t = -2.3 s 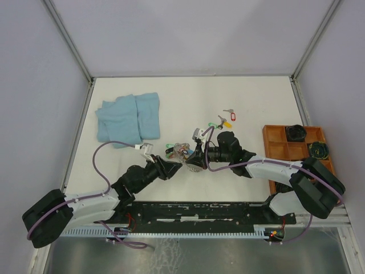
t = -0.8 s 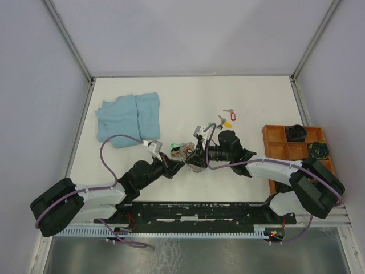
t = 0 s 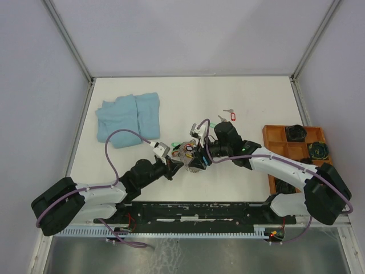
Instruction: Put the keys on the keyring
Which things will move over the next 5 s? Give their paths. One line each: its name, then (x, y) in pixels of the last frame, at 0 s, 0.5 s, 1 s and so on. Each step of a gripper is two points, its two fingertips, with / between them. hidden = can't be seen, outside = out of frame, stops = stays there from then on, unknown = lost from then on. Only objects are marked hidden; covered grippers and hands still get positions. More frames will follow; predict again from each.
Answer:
robot's left gripper: (183, 163)/(183, 163) (184, 163)/(184, 163) (185, 163)/(185, 163) (185, 164)/(185, 164) (185, 165)/(185, 165) (184, 163)/(185, 163) (180, 158)/(182, 160) (178, 158)/(180, 158) (180, 158)/(182, 157) (182, 156)/(183, 155) (186, 157)/(187, 156)
robot's right gripper: (189, 165)/(191, 156) (189, 165)/(189, 157) (188, 167)/(188, 162) (190, 164)/(190, 160) (187, 164)/(187, 162) (188, 163)/(188, 163) (190, 159)/(190, 159) stops

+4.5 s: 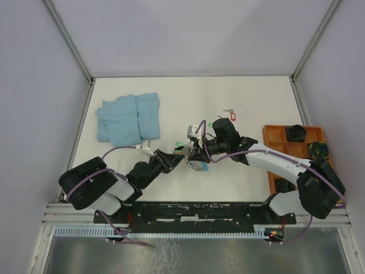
large keyring with blue handle and tagged keys: (194, 158) (196, 162) (196, 163) (196, 165) (196, 166) (196, 166) (196, 166) (194, 165) (191, 165) (188, 165) (188, 165)
robot's left gripper: (182, 156)/(184, 155) (186, 157)/(187, 156) (187, 154)/(187, 153) (188, 152)/(188, 151) (182, 155)/(184, 154) (186, 154)/(188, 153) (189, 156)/(189, 155) (186, 153)/(186, 153) stops
robot's right gripper: (188, 159)/(188, 159) (188, 159)/(188, 159) (188, 159)/(188, 159) (189, 160)/(189, 160) (189, 160)/(189, 160) (189, 160)/(189, 160) (189, 160)/(189, 160) (191, 165)/(191, 161) (194, 156)/(196, 150) (190, 151)/(192, 147) (186, 150)/(187, 146)

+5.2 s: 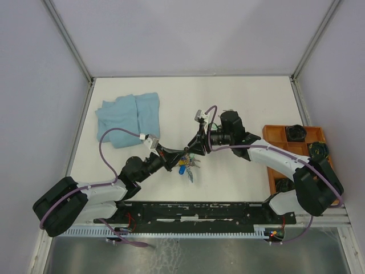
large keyring with blue handle and tagged keys: (188, 166) (186, 166) (186, 166) (185, 167) (184, 167) (184, 167) (182, 161) (185, 154) (190, 154) (194, 158) (198, 160)
robot's left gripper: (185, 151)/(185, 151) (185, 151)/(185, 151) (185, 151)/(185, 151) (186, 149)/(186, 149) (185, 152)/(185, 152) (185, 152)/(185, 152) (176, 145)/(179, 147) (175, 137)/(178, 139) (176, 138)/(180, 141) (174, 145)/(178, 148) (180, 152)/(185, 158)
robot's right gripper: (186, 151)/(188, 146) (190, 154)/(191, 149) (187, 156)/(188, 151) (186, 155)/(186, 150) (184, 155)/(185, 152) (184, 156)/(184, 156) (186, 150)/(186, 150) (187, 137)/(187, 137) (186, 143)/(186, 143) (186, 154)/(186, 154) (189, 158)/(189, 158)

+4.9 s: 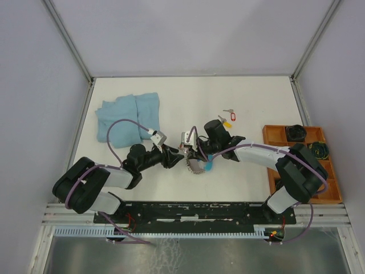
robot's left gripper: (179, 151)/(184, 156) (184, 155)/(188, 161) (186, 156)/(188, 159) (189, 158)/(189, 158) (189, 160)/(189, 160) (189, 159)/(189, 159) (188, 161)/(188, 161) (188, 165)/(188, 165) (187, 163)/(187, 163) (186, 162)/(186, 162) (184, 160)/(184, 160)
robot's right gripper: (188, 157)/(188, 157) (190, 158)/(190, 158) (189, 158)/(189, 158) (189, 157)/(189, 157) (192, 153)/(193, 149) (192, 159)/(192, 155) (192, 160)/(191, 156) (194, 164)/(193, 159) (193, 165)/(193, 159) (193, 158)/(193, 152) (202, 133)/(207, 128)

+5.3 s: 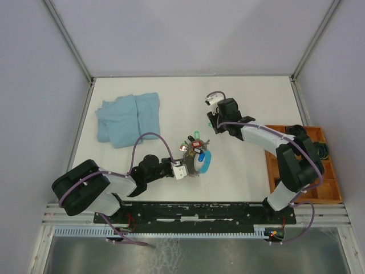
key with green tag: (215, 126) (215, 126) (215, 126) (217, 129) (226, 139) (235, 157) (232, 156) (233, 157) hidden hidden hidden
robot's right gripper: (214, 126)/(219, 124) (218, 126)/(223, 124) (216, 126)/(219, 124) (218, 127)/(218, 127) (226, 136)/(226, 136) (230, 153)/(230, 153) (225, 150)/(227, 148) (228, 154)/(232, 153) stops

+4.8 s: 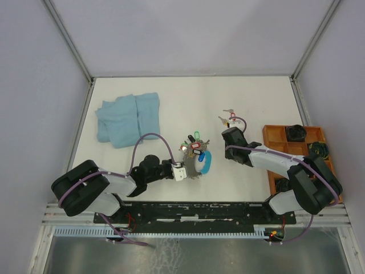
key with green tag: hidden hidden (222, 156) (219, 155) (218, 154) (219, 155) (219, 155) (219, 155) (219, 155) (220, 154) (214, 150)
robot's right gripper: (229, 152)/(230, 152) (229, 153)/(229, 153) (227, 156)/(227, 156) (223, 156)/(223, 156) (222, 155)/(225, 154) (222, 159)/(227, 157) (223, 157)/(226, 156) (222, 156)/(225, 156) (223, 156)/(223, 156) (223, 155)/(223, 155) (218, 152)/(218, 152)

